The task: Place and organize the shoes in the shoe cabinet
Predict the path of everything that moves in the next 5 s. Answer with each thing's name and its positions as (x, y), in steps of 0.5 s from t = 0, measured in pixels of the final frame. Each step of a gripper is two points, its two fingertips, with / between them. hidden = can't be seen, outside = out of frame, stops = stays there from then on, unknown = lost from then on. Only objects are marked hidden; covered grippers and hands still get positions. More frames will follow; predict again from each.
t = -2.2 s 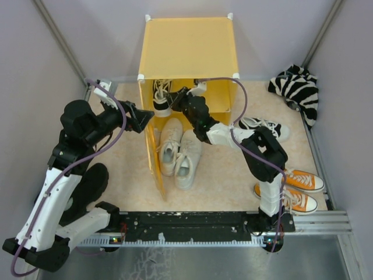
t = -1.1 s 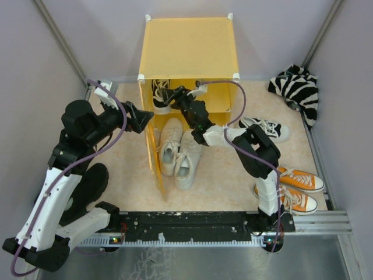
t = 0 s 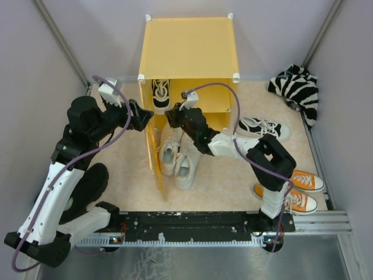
black sneaker with white laces: (264, 129) (264, 129) (264, 129) (264, 129) (264, 129) (264, 129) (264, 127) (257, 123) (254, 130) (251, 144) (221, 140)
robot's left gripper: (134, 106)/(153, 112) (133, 106)/(152, 112) (133, 106)/(152, 112) (133, 107)/(151, 114) (130, 108)/(149, 116) (130, 109)/(150, 117) (131, 109)/(151, 117) (130, 109)/(149, 117) (127, 109)/(147, 117) stops
robot's right gripper: (165, 112)/(166, 112) (160, 106)/(161, 106) (161, 105)/(162, 105) (189, 111)/(206, 112) (253, 123)/(267, 134) (254, 123)/(263, 136) (253, 123)/(260, 135) (255, 130)/(256, 133) (263, 130)/(263, 130) (255, 156)/(256, 157) (227, 156)/(228, 156)

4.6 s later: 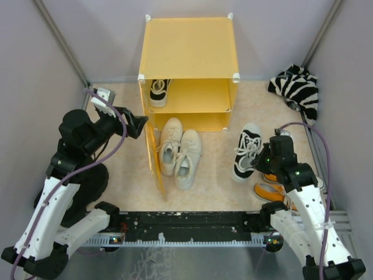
black sneaker with white laces: (247, 152) (212, 136) (184, 99) (183, 94) (183, 91) (184, 92) (184, 92) (184, 91) (183, 88) (181, 82) (180, 78)
robot's left gripper: (127, 109)/(147, 117) (124, 110)/(145, 118) (119, 112)/(140, 120) (118, 113)/(139, 121) stops
robot's right gripper: (253, 162)/(254, 162) (215, 151)/(216, 151) (193, 105)/(193, 105) (187, 94)/(187, 94) (179, 90)/(190, 91) (183, 89)/(196, 91) (187, 128)/(199, 125) (184, 112)/(196, 109) (179, 104)/(190, 101) (173, 96)/(184, 93) (172, 92)/(182, 89)

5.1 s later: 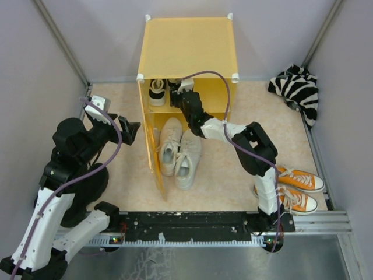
orange sneaker: (295, 179) (295, 179) (295, 179) (295, 179) (295, 179) (295, 179) (295, 179) (293, 176) (248, 132) (241, 128) (241, 128)
orange sneaker: (286, 198) (286, 198) (286, 198) (286, 198) (286, 198) (286, 198) (286, 198) (286, 192) (248, 153) (236, 152) (235, 152)
robot's left gripper: (117, 115)/(139, 122) (117, 115)/(139, 122) (118, 115)/(139, 123) (122, 116)/(142, 125) (125, 117)/(145, 125) stops
robot's right gripper: (170, 92)/(180, 89) (173, 103)/(186, 99) (223, 123)/(244, 127) (264, 152)/(277, 166) (261, 171)/(268, 188) (266, 171)/(271, 188) (267, 179)/(270, 190) (267, 180)/(267, 180) (231, 151)/(231, 151) (219, 146)/(225, 148) (234, 135)/(241, 141)

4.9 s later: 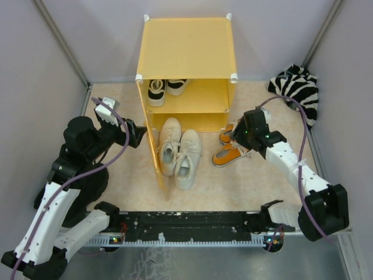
orange sneaker: (241, 128) (241, 128) (240, 129) (236, 134) (231, 144) (228, 149) (228, 149) (228, 149) (228, 149) (228, 149) (226, 153)
orange sneaker: (235, 152) (235, 152) (236, 153) (239, 158) (242, 165) (244, 168) stops
robot's right gripper: (231, 136)/(239, 141) (235, 132)/(240, 138) (232, 136)/(235, 138) (238, 147)/(238, 147) (235, 160)/(239, 161) (230, 160)/(239, 163) (229, 168)/(239, 173) (226, 161)/(236, 169) (231, 166)/(237, 170) (225, 159)/(232, 163) (227, 165)/(227, 166)

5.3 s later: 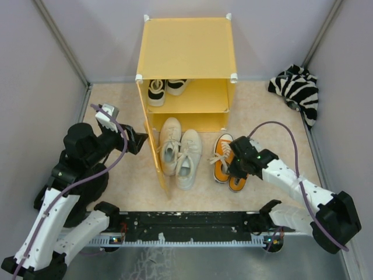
orange sneaker: (223, 158) (222, 160) (222, 160) (222, 160) (225, 163) (220, 161) (198, 143) (187, 116) (191, 93) (190, 84) (191, 84)
orange sneaker: (242, 168) (242, 168) (242, 168) (242, 168) (244, 170) (238, 167) (217, 148) (206, 121) (209, 100) (208, 89) (209, 89)
robot's right gripper: (228, 173)/(229, 173) (221, 161)/(237, 169) (226, 170)/(243, 177) (224, 173)/(238, 179) (232, 178)/(233, 178) (231, 175)/(232, 175) (208, 160)/(209, 160) (199, 129)/(199, 129) (198, 102)/(199, 102) (200, 93)/(201, 93) (200, 91)/(207, 91)

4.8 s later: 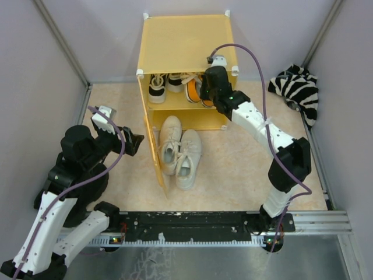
orange sneaker: (192, 81) (191, 87) stops
orange sneaker: (209, 86) (209, 91) (210, 92) (210, 92) (210, 91) (213, 88) (216, 85) stops
robot's right gripper: (202, 89)/(204, 89) (199, 95)/(208, 95) (202, 101)/(218, 100) (206, 114)/(222, 112) (203, 109)/(215, 108) (214, 103)/(224, 102) (218, 103)/(226, 103) (209, 102)/(226, 101) (193, 106)/(208, 106) (188, 103)/(202, 105) (188, 101)/(197, 103)

